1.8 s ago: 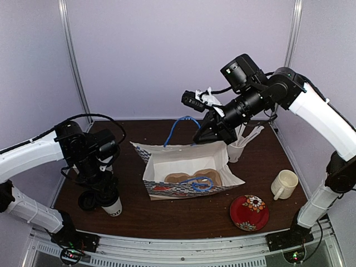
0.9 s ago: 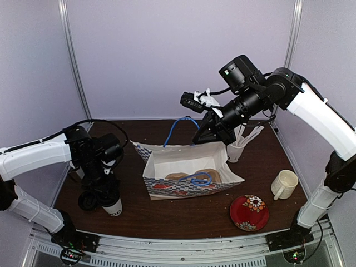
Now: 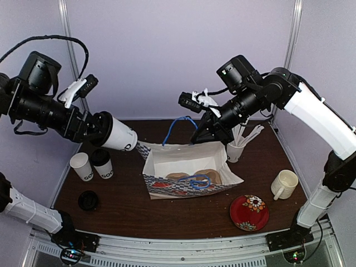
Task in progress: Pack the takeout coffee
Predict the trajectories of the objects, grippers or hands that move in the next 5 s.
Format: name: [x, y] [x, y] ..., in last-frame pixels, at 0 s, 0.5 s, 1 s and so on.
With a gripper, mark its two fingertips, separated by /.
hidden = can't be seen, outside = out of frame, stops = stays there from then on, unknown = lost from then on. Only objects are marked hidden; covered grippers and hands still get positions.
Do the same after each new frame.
blue checkered paper bag: [186, 170] [190, 175] [192, 188] [191, 191] [188, 195] [183, 195] [180, 195] [179, 198] [178, 198] [177, 191] [177, 177]
brown cardboard cup carrier: [193, 180] [193, 183] [195, 187] hidden [194, 188] [190, 189] [189, 190] stops
white coffee cup with black lid: [114, 132] [175, 159] [198, 182] hidden hidden hidden hidden hidden hidden hidden hidden
robot's left gripper: [92, 127]/[105, 134] [153, 143]/[162, 164] [186, 163]/[187, 192] [193, 178]/[187, 203] [188, 183]/[179, 205] [176, 179]/[170, 201] [173, 183]/[168, 205] [170, 181]/[166, 203] [169, 183]/[165, 205] [169, 182]/[166, 203] [167, 176]/[167, 196]
robot's right gripper: [192, 141]/[192, 141] [193, 145]/[193, 145] [199, 153]/[199, 153] [199, 154]/[199, 154] [199, 152]/[199, 152] [197, 152]/[197, 152] [195, 153]/[195, 153] [195, 153]/[195, 153] [193, 156]/[193, 156] [192, 157]/[191, 157] [209, 129]/[203, 119]

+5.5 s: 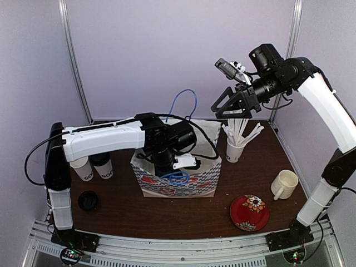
blue checkered paper bag: [178, 160] [179, 156] [179, 155] stops
robot's left gripper: [167, 168]/[170, 186] [168, 165]/[171, 182] [169, 163]/[173, 177] [168, 162]/[172, 175] [167, 160]/[172, 174] [166, 144]/[174, 163] [159, 108]/[170, 129] [84, 115]/[104, 126] [89, 149]/[108, 156] [90, 153]/[109, 157] [93, 155]/[110, 158]
robot's right gripper: [218, 116]/[213, 110] [219, 114]/[214, 108] [218, 117]/[213, 112] [218, 117]/[213, 113] [219, 116]/[214, 112] [220, 116]/[214, 112] [218, 117]/[213, 113] [220, 123]/[216, 115] [223, 124]/[219, 115] [224, 125]/[220, 115] [221, 126]/[218, 118]

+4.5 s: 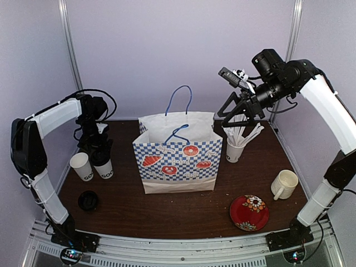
white coffee cup with black lid: [102, 164] [102, 164] [100, 164] [119, 179] [165, 200] [193, 204] stops
robot's left gripper: [90, 153]/[109, 157] [93, 155]/[110, 158] [91, 154]/[106, 157] [109, 163]/[122, 173] [156, 184]/[165, 202] [192, 188]/[199, 207] [192, 188]/[199, 212] [177, 139]/[186, 171] [120, 116]/[142, 129] [115, 115]/[137, 126] [115, 117]/[137, 129]
robot's right gripper: [224, 125]/[220, 115] [221, 127]/[218, 118] [220, 126]/[217, 118] [230, 117]/[232, 109] [242, 117]/[249, 110] [245, 123]/[252, 114] [245, 125]/[252, 116] [245, 151]/[244, 138] [217, 198]/[207, 174] [200, 206]/[189, 183] [199, 209]/[188, 188]

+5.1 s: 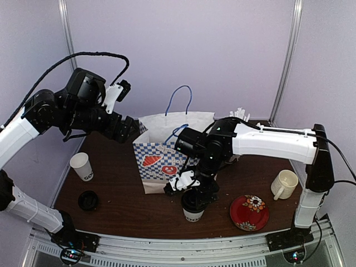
blue checkered paper bag: [178, 152] [178, 152] [178, 152] [178, 152] [178, 153] [178, 154] [179, 158] [181, 166] [186, 179] [187, 186] [188, 192]
brown cardboard cup carrier: hidden hidden hidden hidden hidden hidden [187, 175] hidden [186, 178] [186, 180] [186, 182]
white coffee cup with black lid: hidden hidden hidden hidden hidden hidden [172, 175] [173, 178] [177, 187] [178, 190] [178, 192]
white coffee cup with black lid: [194, 206] [194, 206] [203, 202] [213, 198] [214, 157] [215, 117] [207, 136] [211, 156] hidden hidden [205, 179]
robot's left gripper: [115, 118]/[137, 129] [116, 119]/[138, 130] [120, 111]/[142, 123] [146, 95]/[163, 105] [170, 98]/[178, 99] [176, 95]/[176, 95] [173, 103]/[173, 103] [176, 110]/[182, 113] [176, 101]/[185, 109] [158, 112]/[172, 119] [151, 119]/[165, 124]
robot's right gripper: [198, 209]/[188, 189] [199, 209]/[189, 190] [199, 209]/[190, 192] [224, 199]/[213, 178] [243, 165]/[234, 141] [225, 119]/[225, 98] [206, 147]/[205, 124] [217, 183]/[210, 160] [224, 198]/[214, 175] [222, 193]/[213, 172] [214, 192]/[206, 171]

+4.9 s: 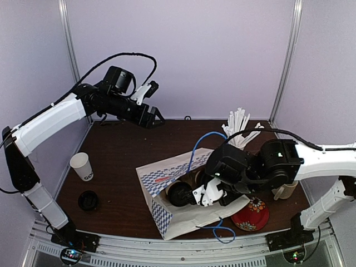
blue checkered paper bag: [188, 192] [188, 191] [186, 188] [184, 179] [181, 171] [178, 163] [176, 160] [176, 160] [179, 159] [179, 157] [177, 156]
white coffee cup with black lid: [178, 192] [178, 191] [177, 190] [175, 185] [174, 180] [173, 176] hidden hidden hidden hidden hidden
robot's left gripper: [151, 118]/[165, 124] [152, 122]/[166, 127] [151, 127]/[164, 131] [151, 128]/[164, 132] [146, 130]/[158, 134] [137, 127]/[149, 131] [132, 125]/[143, 128] [130, 124]/[142, 125] [131, 122]/[141, 123] [139, 112]/[148, 114] [138, 110]/[149, 113]
robot's right gripper: [215, 191]/[207, 171] [211, 188]/[205, 167] [208, 186]/[202, 167] [206, 185]/[201, 166] [202, 177]/[198, 159] [196, 169]/[193, 153] [193, 167]/[190, 153] [193, 168]/[189, 152] [197, 170]/[193, 151] [197, 164]/[193, 143] [194, 144]/[191, 119]

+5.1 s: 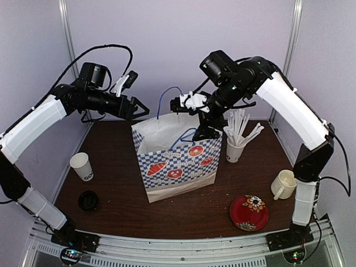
white paper-wrapped straw: [246, 139] [246, 139] [246, 139] [246, 139] [246, 139] [249, 132] [259, 110] [251, 92] hidden hidden hidden
robot's left gripper: [137, 109]/[149, 112] [131, 105]/[144, 108] [127, 109]/[139, 113] [127, 109]/[138, 113] [127, 110]/[138, 113] [127, 112]/[139, 116] [127, 112]/[138, 116] [126, 114]/[138, 117] [125, 113]/[138, 117] [124, 117]/[136, 121] [125, 118]/[137, 122]
robot's right gripper: [194, 140]/[191, 115] [225, 101]/[232, 83] [259, 117]/[266, 114] [255, 120]/[261, 118] [254, 123]/[258, 122] [256, 124]/[257, 124] [272, 95]/[272, 95] [275, 73]/[275, 73] [216, 97]/[216, 97] [179, 130]/[180, 127] [257, 98]/[263, 98]

